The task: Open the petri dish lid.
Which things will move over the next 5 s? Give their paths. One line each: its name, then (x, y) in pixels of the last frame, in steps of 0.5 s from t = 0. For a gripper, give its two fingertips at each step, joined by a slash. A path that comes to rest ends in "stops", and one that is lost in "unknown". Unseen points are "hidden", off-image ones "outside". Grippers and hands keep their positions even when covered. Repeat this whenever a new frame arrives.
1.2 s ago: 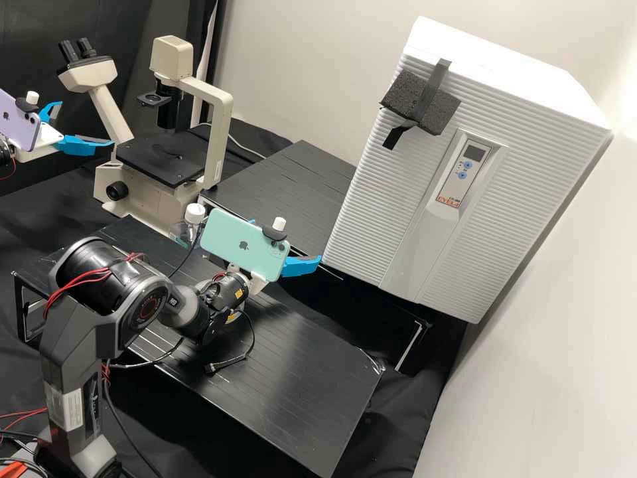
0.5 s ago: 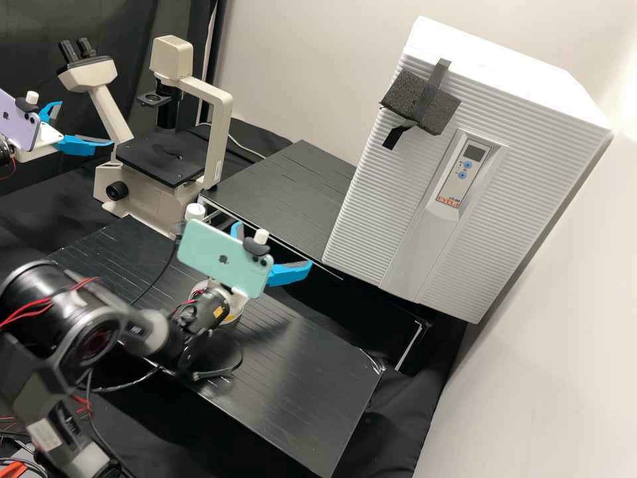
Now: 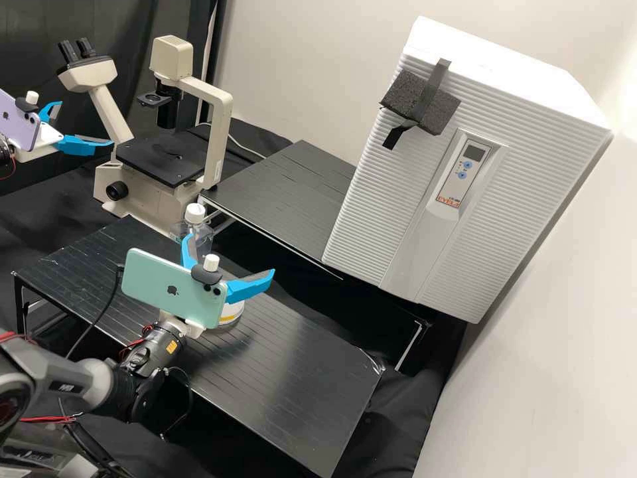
clear petri dish lid: (218, 296) (218, 296) (218, 296) (218, 296) (218, 295) (219, 294) (219, 291) (229, 289) (268, 312) (278, 326) (289, 341)
robot's right gripper: (267, 278)/(195, 243) (257, 285)/(184, 253) (261, 302)/(190, 269) (253, 304)/(197, 279) (251, 304)/(196, 279) (250, 302)/(194, 277) (256, 304)/(201, 278) (260, 292)/(202, 269) (304, 338)/(256, 296) (322, 362)/(279, 316) (322, 365)/(265, 311)

